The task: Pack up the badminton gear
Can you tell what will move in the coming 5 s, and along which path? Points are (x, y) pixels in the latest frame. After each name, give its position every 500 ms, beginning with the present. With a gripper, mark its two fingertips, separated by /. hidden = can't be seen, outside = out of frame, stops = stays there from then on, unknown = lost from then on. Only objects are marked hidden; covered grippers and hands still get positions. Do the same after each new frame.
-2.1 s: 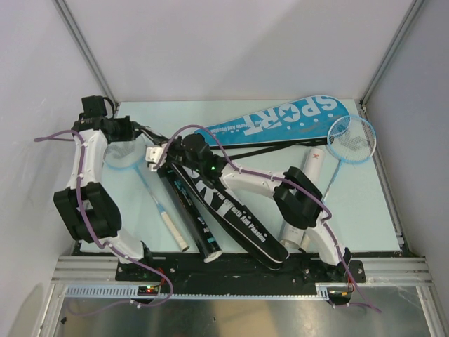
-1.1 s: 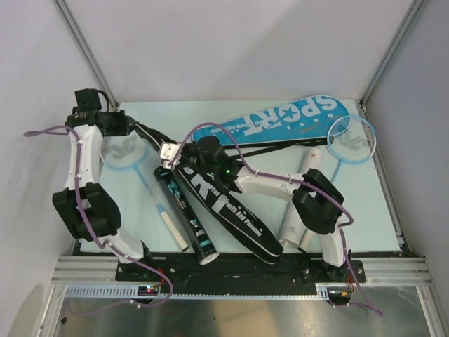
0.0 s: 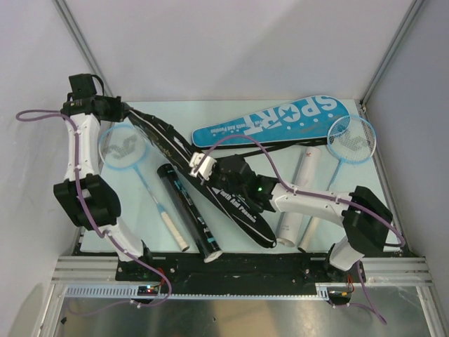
black racket bag: (196, 171) (188, 157) (184, 151) (186, 151) (198, 156) (201, 159) (199, 158) (197, 155) (196, 155) (194, 153) (191, 149)
robot's left gripper: (131, 109)/(131, 109) (127, 108)/(127, 108) (121, 100)/(121, 100) (121, 96)/(121, 96) (134, 98)/(134, 98) (135, 101)/(135, 101) (134, 97)/(134, 97) (132, 98)/(132, 98) (135, 98)/(135, 98) (136, 98)/(136, 98) (136, 91)/(136, 91)
robot's right gripper: (205, 170)/(205, 170) (241, 192)/(241, 192) (281, 209)/(281, 209) (263, 197)/(275, 194) (242, 193)/(254, 190) (240, 205)/(248, 198) (246, 207)/(247, 206) (252, 202)/(252, 202) (254, 205)/(254, 205) (254, 207)/(254, 207) (257, 216)/(257, 216)

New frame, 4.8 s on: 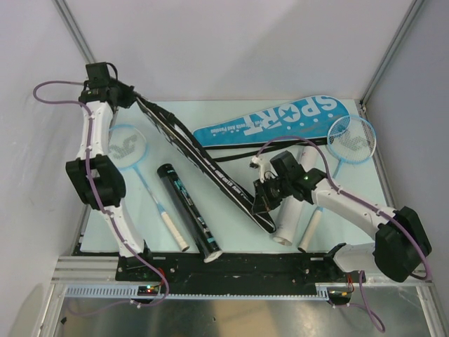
black racket bag: (193, 152) (189, 145) (188, 141) (193, 144) (191, 152) (181, 161) (181, 161) (181, 160) (183, 158) stops
robot's left gripper: (137, 95)/(137, 95) (130, 85)/(130, 85) (129, 84)/(129, 84) (134, 74)/(134, 74) (133, 93)/(141, 83) (124, 110)/(141, 97) (126, 154)/(127, 153) (137, 158)/(138, 158) (136, 151)/(144, 142) (131, 172)/(138, 163) (141, 181)/(145, 175)
robot's right gripper: (253, 212)/(253, 212) (266, 219)/(266, 219) (269, 216)/(271, 216) (257, 180)/(271, 177) (248, 180)/(261, 178) (243, 179)/(255, 177) (239, 182)/(251, 180) (247, 170)/(259, 169) (249, 166)/(261, 166) stops

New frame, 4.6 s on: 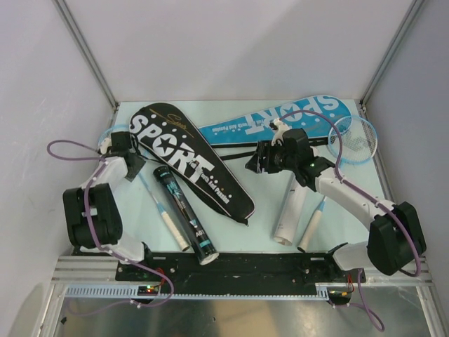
black shuttlecock tube: (186, 215) (189, 213) (192, 210) stops
robot's left gripper: (135, 175)/(140, 167) (141, 180)/(144, 177) (136, 181)/(136, 181) (121, 174)/(121, 174) (130, 182)/(133, 178) (157, 195)/(162, 188) (159, 203)/(163, 196) (155, 209)/(160, 202) (157, 212)/(160, 207) (155, 207)/(155, 207) (150, 189)/(150, 189)
robot's right gripper: (247, 165)/(258, 164) (248, 167)/(259, 165) (249, 165)/(260, 163) (245, 166)/(256, 165) (236, 171)/(247, 168) (240, 169)/(251, 166) (244, 169)/(256, 166) (245, 168)/(257, 166) (245, 168)/(257, 166) (246, 167)/(257, 164) (225, 172)/(235, 169)

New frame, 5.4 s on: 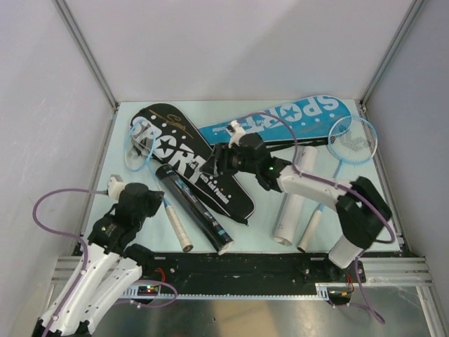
blue badminton racket: (155, 178) (156, 189) (157, 187) (159, 183) (192, 161) (268, 148) (303, 155) (318, 155) (322, 151) (323, 150) (310, 161)
robot's left gripper: (162, 193)/(162, 193) (164, 206)/(164, 206) (161, 206)/(161, 206) (161, 204)/(161, 204) (150, 189)/(161, 184) (188, 128)/(202, 132) (232, 115)/(240, 123) (241, 135)/(245, 144) (233, 141)/(235, 148) (235, 144)/(235, 144) (238, 128)/(239, 129)
robot's right gripper: (200, 169)/(212, 168) (161, 168)/(172, 167) (147, 170)/(159, 170) (147, 171)/(150, 172) (175, 146)/(176, 146) (259, 127)/(259, 128) (305, 138)/(306, 138) (316, 138)/(316, 138) (319, 132)/(319, 132) (322, 129)/(322, 130) (308, 141)/(308, 142)

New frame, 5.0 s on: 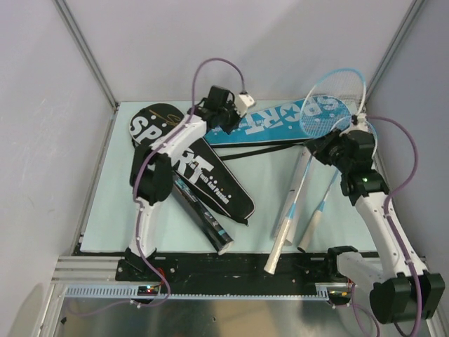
blue racket bag: (284, 124) (284, 124) (284, 124) (285, 122) (284, 121) (278, 119) (267, 128) (256, 137) (252, 141) (248, 144) (247, 146)
blue badminton racket: (309, 161) (305, 166) (304, 167) (306, 161) (301, 158) (303, 165) (290, 186) (277, 207) (273, 215) (269, 221) (262, 206)
robot's left gripper: (237, 126)/(238, 128) (224, 127)/(230, 137) (215, 137)/(218, 147) (217, 140)/(217, 140) (220, 133)/(220, 133) (219, 90)/(219, 90) (210, 113)/(210, 113) (209, 137)/(209, 137) (207, 146)/(207, 146) (199, 145)/(199, 145) (211, 169)/(211, 169)
robot's right gripper: (306, 143)/(307, 143) (299, 149)/(300, 149) (300, 148)/(300, 148) (301, 143)/(301, 143) (297, 140)/(297, 140) (300, 145)/(300, 145) (274, 178)/(274, 178) (262, 186)/(262, 187) (269, 194)/(269, 194) (263, 205)/(263, 205) (250, 186)/(251, 187)

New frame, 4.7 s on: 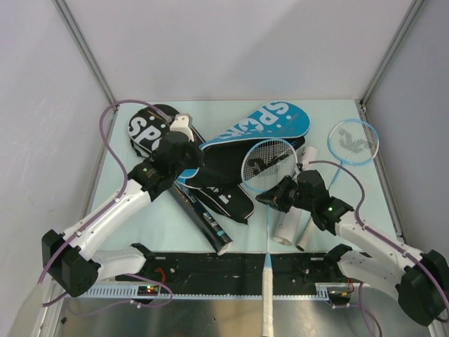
blue racket bag: (247, 145) (247, 147) (247, 149) (246, 148) (246, 148) (246, 149) (246, 149) (241, 150) stops
blue badminton racket: (268, 223) (259, 197) (251, 171) (246, 159) (243, 158) (243, 164) (243, 170) (241, 157) (251, 164) (253, 180) (253, 190)
robot's left gripper: (203, 153)/(203, 153) (214, 175)/(214, 175) (220, 187)/(220, 187) (224, 190)/(224, 190) (222, 190)/(222, 190) (221, 188)/(221, 188) (221, 190)/(221, 190) (222, 194)/(222, 194) stops
robot's right gripper: (257, 198)/(258, 199) (251, 179)/(251, 179) (247, 149)/(247, 150) (244, 138)/(244, 139) (238, 138)/(243, 146) (240, 160)/(245, 166) (239, 159)/(240, 159) (238, 141)/(239, 142) (238, 147)/(245, 155) (243, 166)/(252, 173) (250, 187)/(258, 191)

